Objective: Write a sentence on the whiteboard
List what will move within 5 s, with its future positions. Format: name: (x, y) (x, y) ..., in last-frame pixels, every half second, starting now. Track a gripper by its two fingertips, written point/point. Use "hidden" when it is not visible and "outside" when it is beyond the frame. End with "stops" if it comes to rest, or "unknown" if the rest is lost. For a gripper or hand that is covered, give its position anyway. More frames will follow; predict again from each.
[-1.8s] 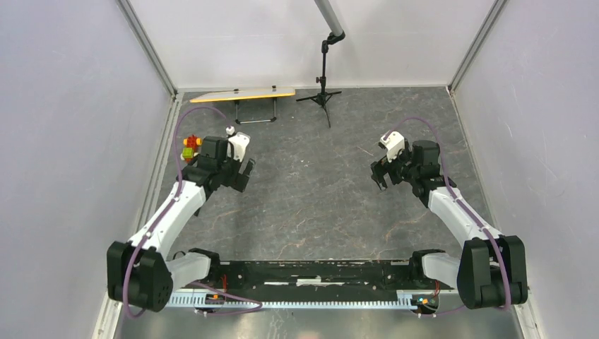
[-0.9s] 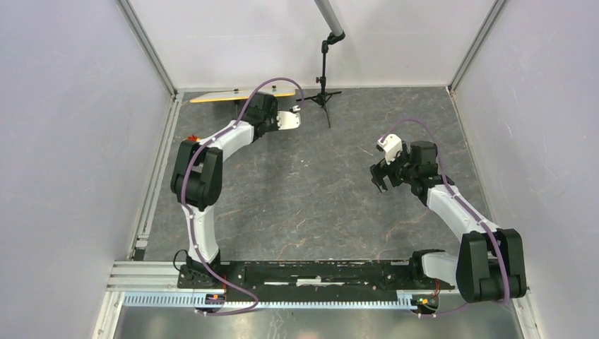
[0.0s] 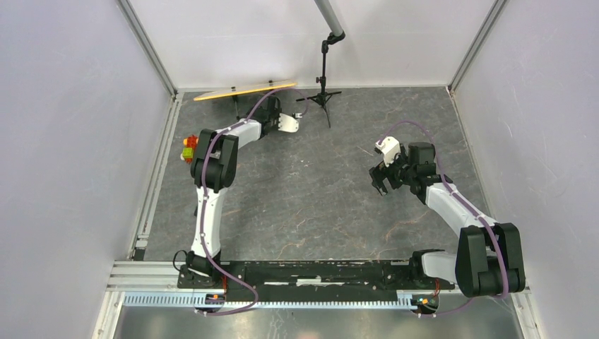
robot's left gripper: (263, 115)/(263, 115) (257, 118)/(257, 118) (255, 111)/(255, 111) (254, 117)/(254, 117) (254, 126)/(254, 127) (256, 117)/(256, 120) (258, 93)/(257, 95) (255, 106)/(255, 106) (255, 98)/(255, 98) (255, 93)/(255, 93) (253, 92)/(253, 92)

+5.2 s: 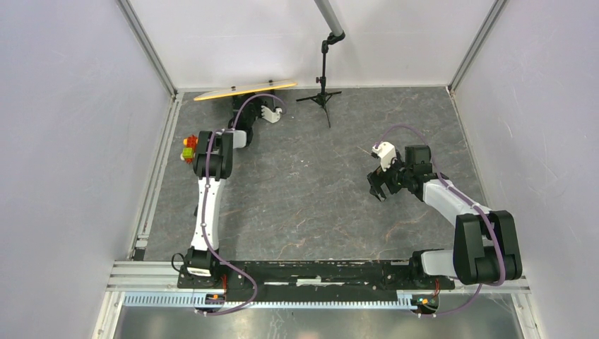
yellow-framed whiteboard: (245, 90) (244, 99) (244, 108) (246, 121) (249, 133) (253, 138) stops
robot's left gripper: (252, 91)/(252, 91) (251, 98)/(251, 98) (256, 112)/(256, 112) (261, 125)/(261, 125) (265, 140)/(265, 140) (260, 145)/(260, 145) (264, 144)/(264, 144) (292, 149)/(292, 149) (339, 117)/(341, 123) (213, 68)/(224, 75) (207, 106)/(213, 110)

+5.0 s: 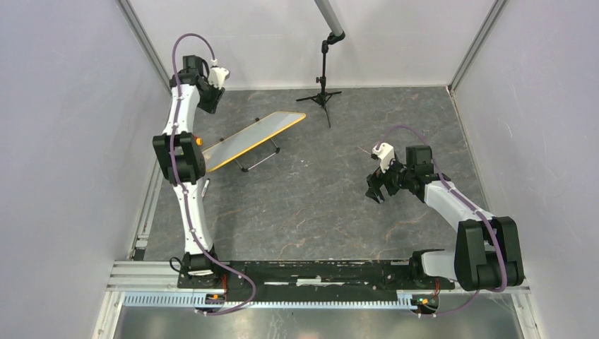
yellow-framed whiteboard: (253, 140) (253, 140) (262, 145) (281, 153) (294, 156) (303, 156) (306, 156) (314, 153) (322, 145) stops
robot's left gripper: (209, 108)/(215, 111) (219, 129)/(223, 132) (223, 148)/(224, 149) (244, 172)/(245, 172) (265, 191)/(266, 191) (266, 191)/(266, 192) (268, 200)/(269, 201) (304, 211)/(304, 211) (351, 198)/(351, 199) (351, 182)/(357, 192) (271, 122)/(290, 127)
robot's right gripper: (366, 193)/(381, 176) (366, 194)/(381, 176) (366, 194)/(381, 176) (366, 194)/(381, 176) (366, 193)/(381, 176) (367, 192)/(382, 174) (382, 174)/(401, 162) (394, 171)/(415, 163) (401, 168)/(424, 160) (395, 176)/(416, 166) (354, 196)/(372, 181)

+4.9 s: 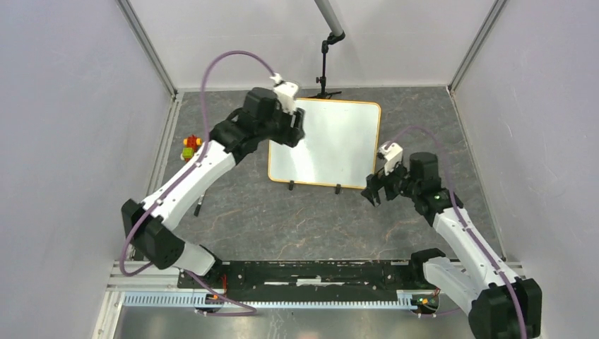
yellow-framed whiteboard: (324, 142) (324, 142) (324, 142) (324, 141) (323, 139) (322, 145) (316, 166) (310, 183) stops
robot's left gripper: (290, 129)/(306, 136) (211, 120)/(235, 114) (207, 124)/(231, 116) (207, 126)/(231, 118) (208, 127)/(233, 120) (208, 128)/(232, 121) (207, 128)/(231, 119) (206, 128)/(231, 119) (213, 124)/(240, 119) (240, 116)/(257, 118) (277, 148)/(284, 147)
robot's right gripper: (361, 192)/(380, 176) (333, 200)/(350, 188) (331, 195)/(345, 189) (337, 192)/(349, 187) (341, 183)/(350, 179) (352, 185)/(353, 184) (353, 200)/(354, 198) (354, 210)/(355, 208) (353, 205)/(359, 191) (375, 152)/(389, 138) (383, 145)/(395, 137)

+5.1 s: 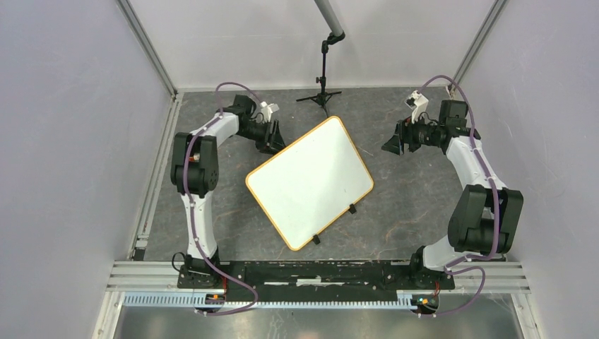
yellow-framed whiteboard: (310, 183) (310, 183) (316, 195) (320, 204) (320, 206) (320, 206) (320, 206) (320, 206) (320, 206) (321, 200) (324, 191)
robot's left gripper: (283, 154)/(289, 153) (306, 172)/(311, 171) (321, 193)/(324, 194) (323, 200)/(328, 200) (265, 127)/(276, 130) (292, 156)/(293, 184) (321, 266)/(307, 278) (332, 270)/(321, 276) (324, 263)/(320, 265) (322, 254)/(319, 255) (329, 241)/(318, 247)
robot's right gripper: (382, 146)/(394, 139) (385, 151)/(397, 144) (390, 152)/(402, 145) (389, 155)/(401, 147) (390, 158)/(402, 146) (382, 173)/(394, 155) (389, 175)/(404, 161) (388, 178)/(401, 164) stops

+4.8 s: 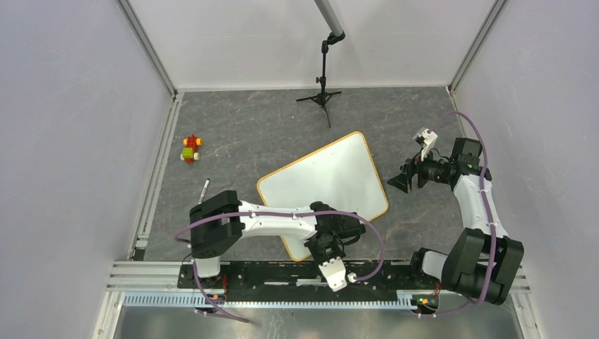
black and white marker: (202, 198) (202, 198) hidden (202, 198) (202, 198) (202, 198) (203, 161) (224, 141) (273, 150) (303, 156) (303, 152)
robot's left gripper: (322, 252)/(319, 253) (341, 234)/(320, 248) (344, 158)/(347, 189) (191, 124)/(217, 127) (199, 194)/(213, 195) (199, 196)/(208, 197) (204, 189)/(204, 189) (262, 132)/(262, 132) (295, 159)/(295, 159) (304, 162)/(304, 162) (283, 139)/(295, 156)
robot's right gripper: (388, 180)/(401, 167) (389, 173)/(404, 159) (399, 144)/(420, 132) (396, 142)/(416, 134) (394, 151)/(413, 144) (391, 154)/(409, 147) (384, 151)/(401, 142) (348, 145)/(358, 126) (319, 154)/(326, 138) (312, 149)/(313, 147) (316, 145)/(316, 144)

